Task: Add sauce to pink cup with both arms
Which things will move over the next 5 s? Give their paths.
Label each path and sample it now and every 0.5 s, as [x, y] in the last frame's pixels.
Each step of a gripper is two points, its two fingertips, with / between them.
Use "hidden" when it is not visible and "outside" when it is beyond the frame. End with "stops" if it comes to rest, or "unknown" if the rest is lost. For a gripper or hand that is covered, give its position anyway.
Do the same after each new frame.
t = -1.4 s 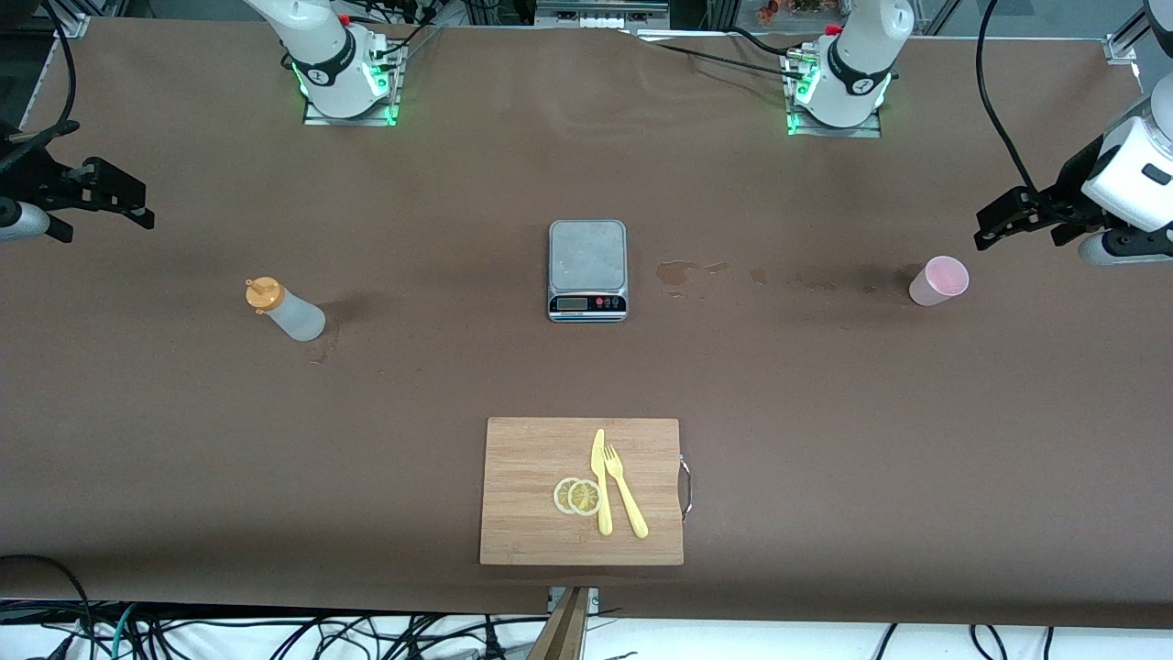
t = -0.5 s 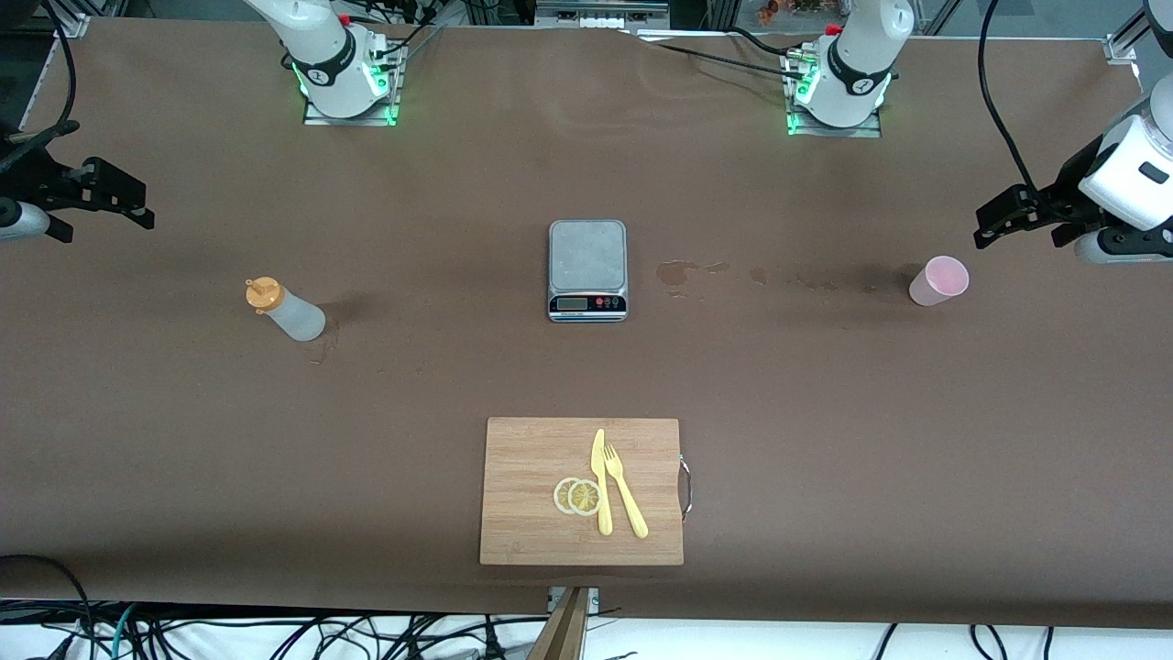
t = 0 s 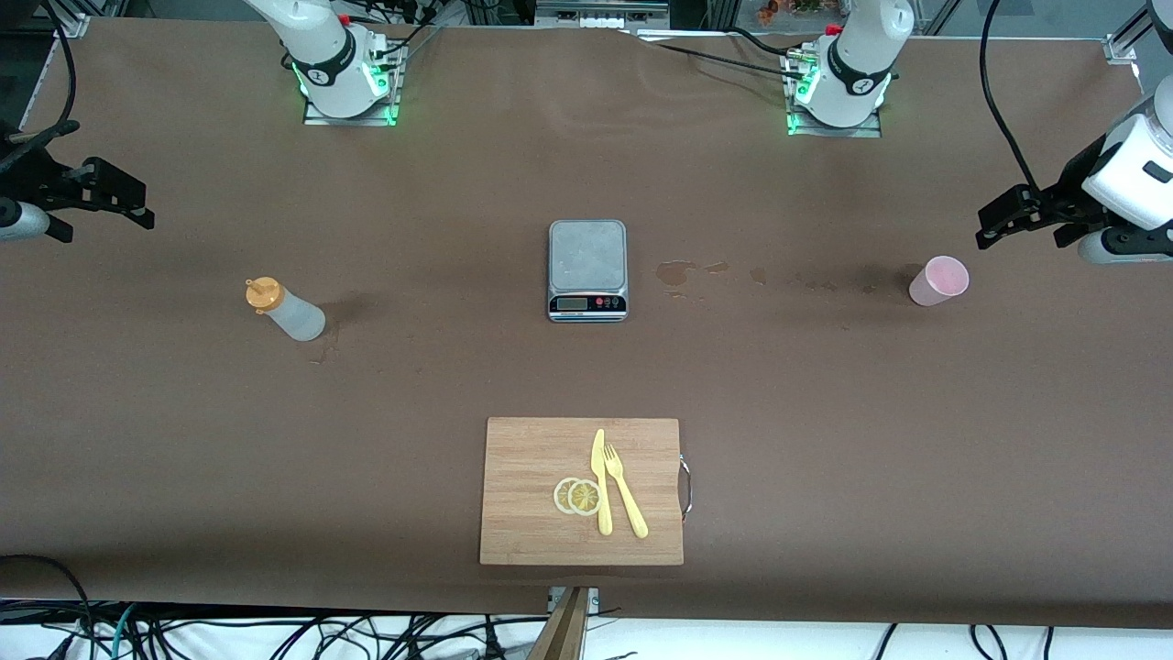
pink cup: [938, 280] [938, 280] [938, 280] [938, 280] [938, 280] [938, 280] [938, 280] [938, 280] [935, 280] [900, 279] [836, 277]
robot's left gripper: [982, 241]/[1053, 239] [982, 238]/[1054, 235] [994, 236]/[1064, 231] [1037, 245]/[1105, 241] [1053, 259]/[1112, 255] [1014, 265]/[1064, 265] [976, 267]/[1019, 265] [943, 277]/[982, 277] [942, 279]/[952, 279] [952, 284]/[953, 285] [891, 293]/[892, 293]

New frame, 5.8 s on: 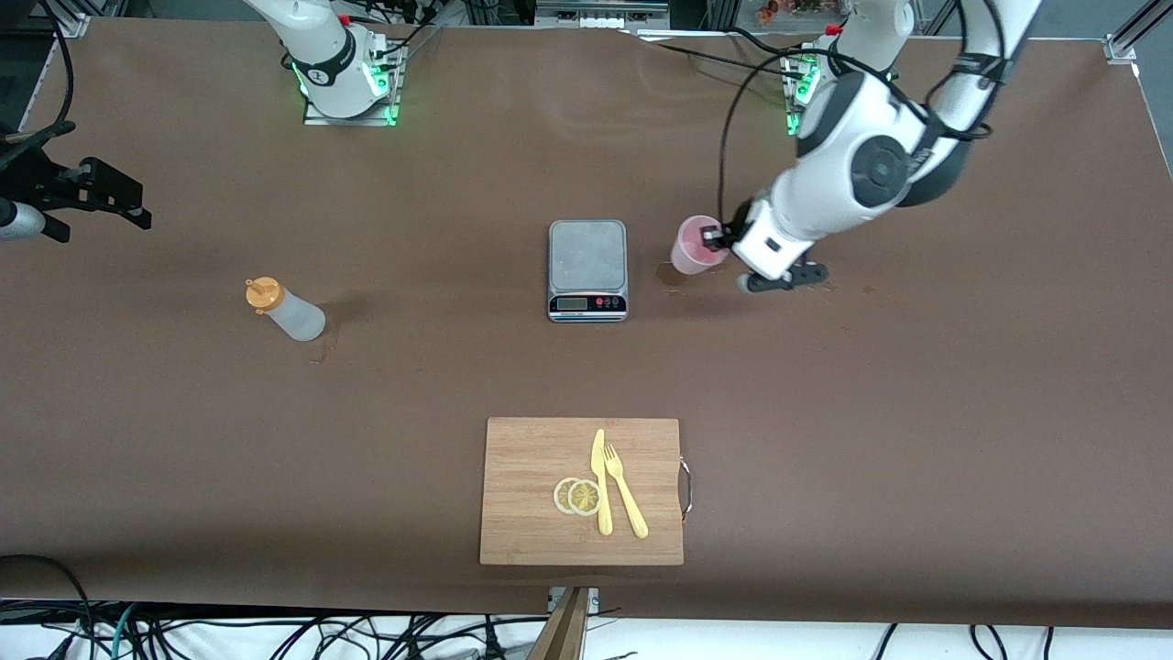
pink cup: [698, 244] [620, 233] [609, 234] [602, 236] stops
robot's left gripper: [710, 243]/[711, 243] [632, 231]/[633, 231] [626, 245]/[628, 245] [614, 237]/[615, 236] [605, 243]/[628, 239] [624, 239]/[673, 228] [675, 210]/[731, 198] [800, 251]/[860, 235] [876, 277]/[936, 252] [922, 271]/[983, 260] [947, 239]/[1012, 239]
robot's right gripper: [69, 235]/[145, 223] [69, 235]/[145, 223] [69, 235]/[145, 223] [67, 235]/[143, 223] [65, 235]/[141, 224] [63, 235]/[140, 225] [75, 246]/[149, 228] [81, 254]/[143, 215] [113, 287]/[148, 234] [150, 306]/[164, 249] [190, 329]/[197, 276]

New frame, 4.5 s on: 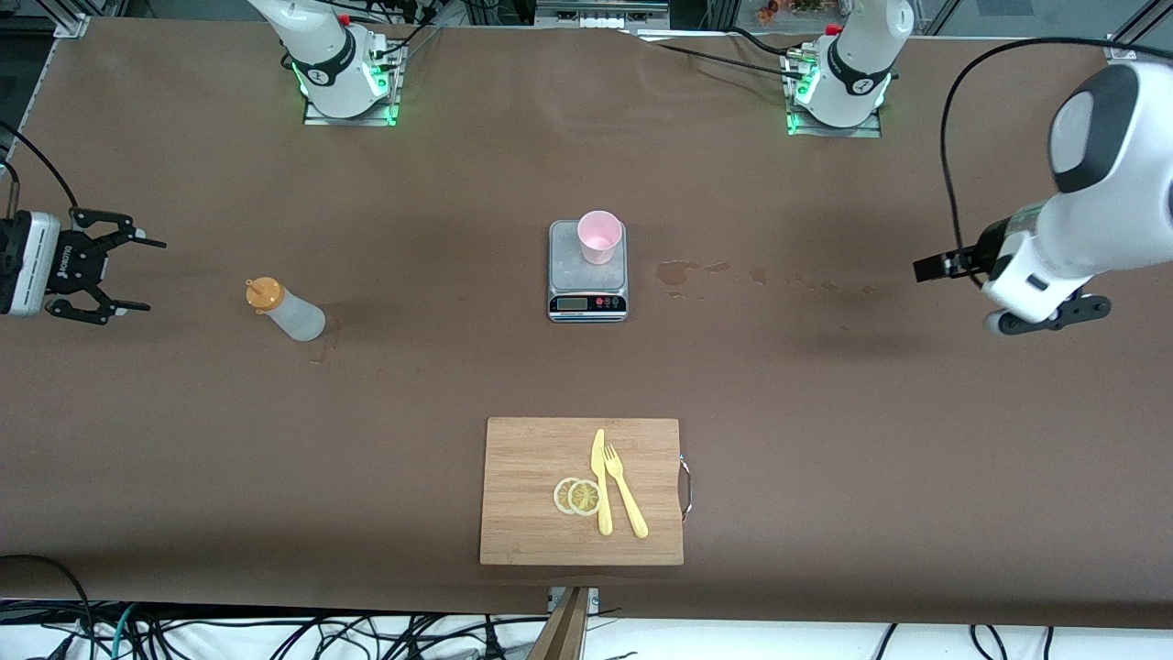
sauce bottle with orange cap: [288, 310] [288, 310] [288, 310] [288, 310] [288, 310] [288, 310] [288, 310] [292, 316] [303, 327] [326, 324] [370, 293]
robot's left gripper: [919, 273]/[980, 261] [947, 240]/[1011, 240] [954, 210]/[1026, 211] [958, 237]/[1026, 238] [939, 239]/[1008, 241] [946, 240]/[1015, 241] [953, 241]/[1023, 241] [954, 241]/[1023, 241] [957, 241]/[1026, 241] [964, 242]/[1033, 241] [969, 242]/[1038, 241]
robot's right gripper: [148, 304]/[163, 247] [188, 328]/[195, 274] [219, 345]/[225, 294] [244, 346]/[247, 297] [263, 333]/[263, 286] [270, 328]/[270, 281] [287, 328]/[286, 283] [295, 319]/[295, 297] [310, 337]/[309, 315] [333, 332]/[331, 311] [375, 306]/[375, 284]

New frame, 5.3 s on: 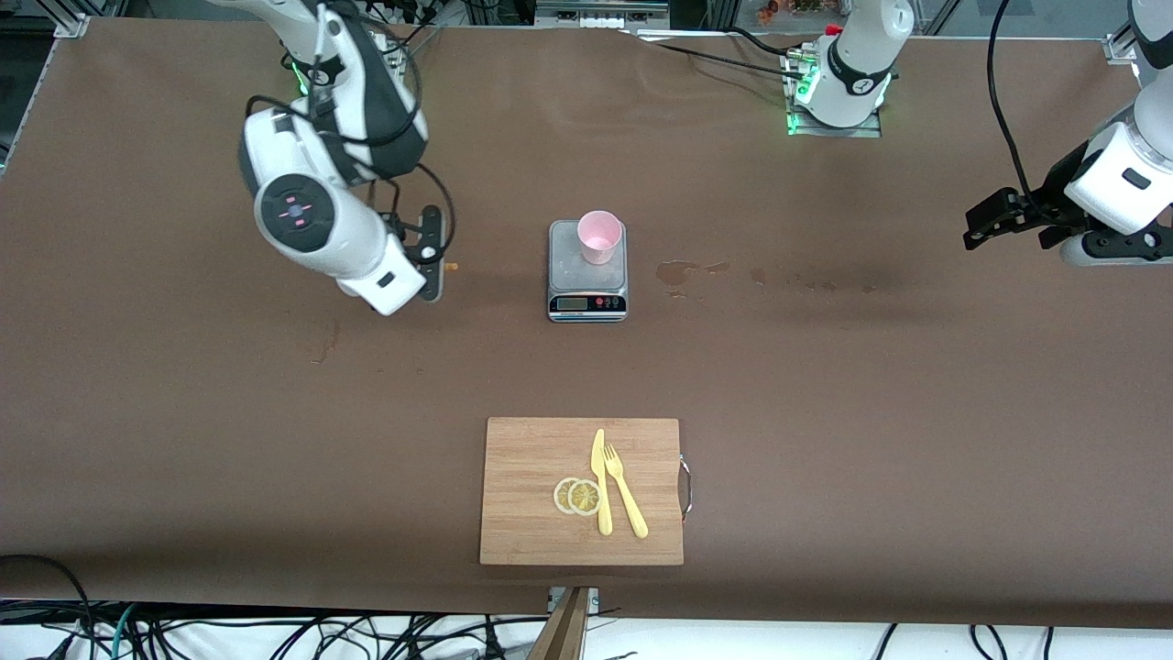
sauce bottle with orange cap: [398, 266] [422, 242] [472, 225] [496, 209] [507, 197] [504, 193] [505, 205] [512, 204] stops
robot's right gripper: [398, 286]/[400, 264] [434, 256]/[438, 234] [478, 238]/[483, 218] [499, 221]/[504, 201] [507, 208]/[512, 189] [503, 202]/[508, 182] [505, 220]/[511, 201] [512, 220]/[517, 201] [516, 209]/[521, 190] [517, 212]/[522, 192] [514, 224]/[520, 205]

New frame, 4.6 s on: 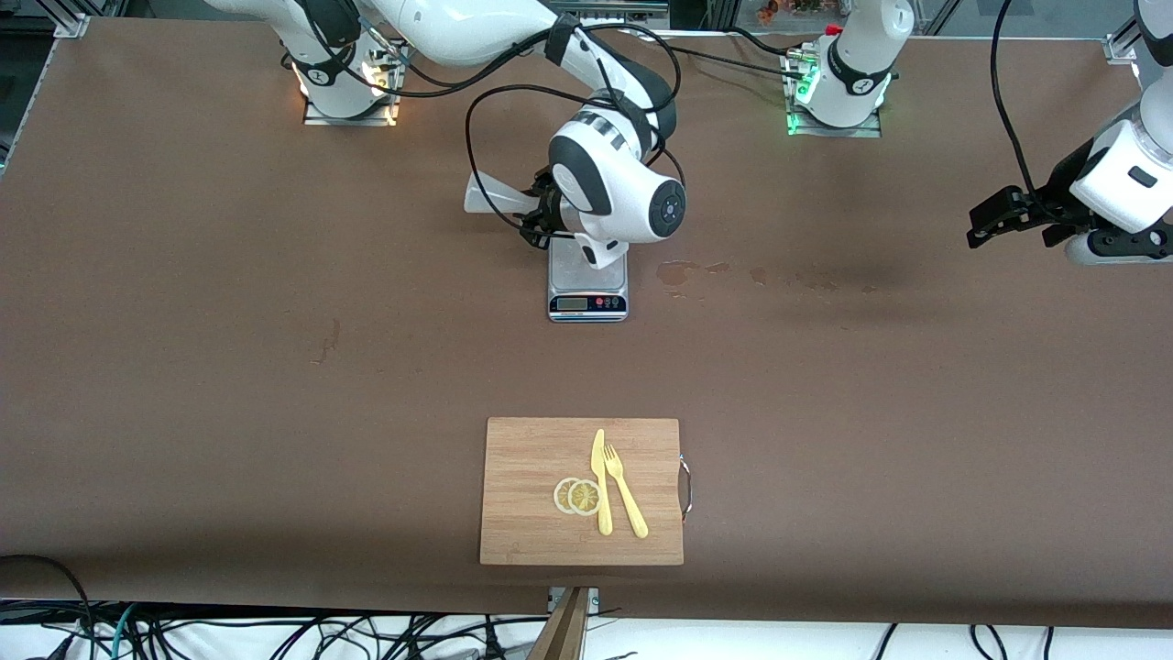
sauce bottle with orange cap: [517, 203] [519, 205] [521, 207] [520, 203] [515, 202] [478, 219] [421, 254] [333, 268] [261, 267] [267, 276] [288, 298]
robot's right gripper: [516, 216]/[522, 197] [514, 225]/[520, 205] [517, 224]/[523, 205] [521, 212]/[526, 193] [517, 215]/[522, 196] [501, 231]/[506, 209] [417, 267]/[422, 243] [333, 280]/[336, 255] [269, 276]/[269, 254] [274, 284]/[274, 264] [296, 307]/[297, 288]

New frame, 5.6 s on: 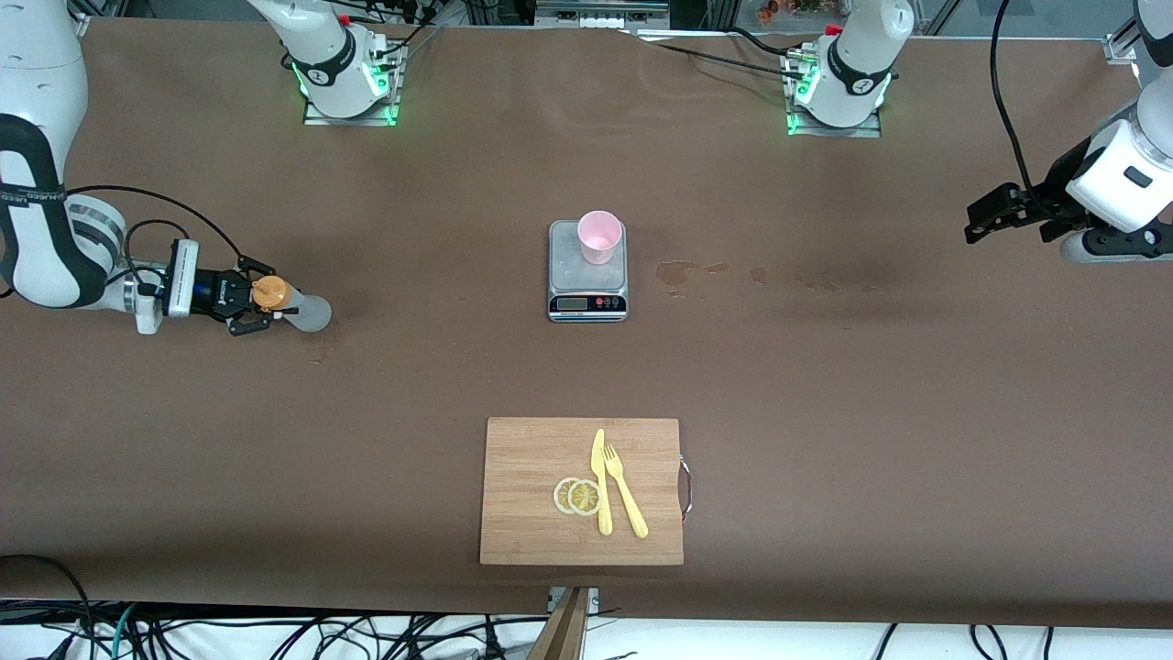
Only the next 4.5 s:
robot's right gripper: [297, 310]/[299, 293] [286, 326]/[291, 283] [263, 318]/[269, 270] [192, 314]/[198, 262] [132, 286]/[150, 228] [82, 270]/[131, 220] [53, 235]/[126, 209] [36, 217]/[118, 203] [53, 214]/[132, 206] unknown

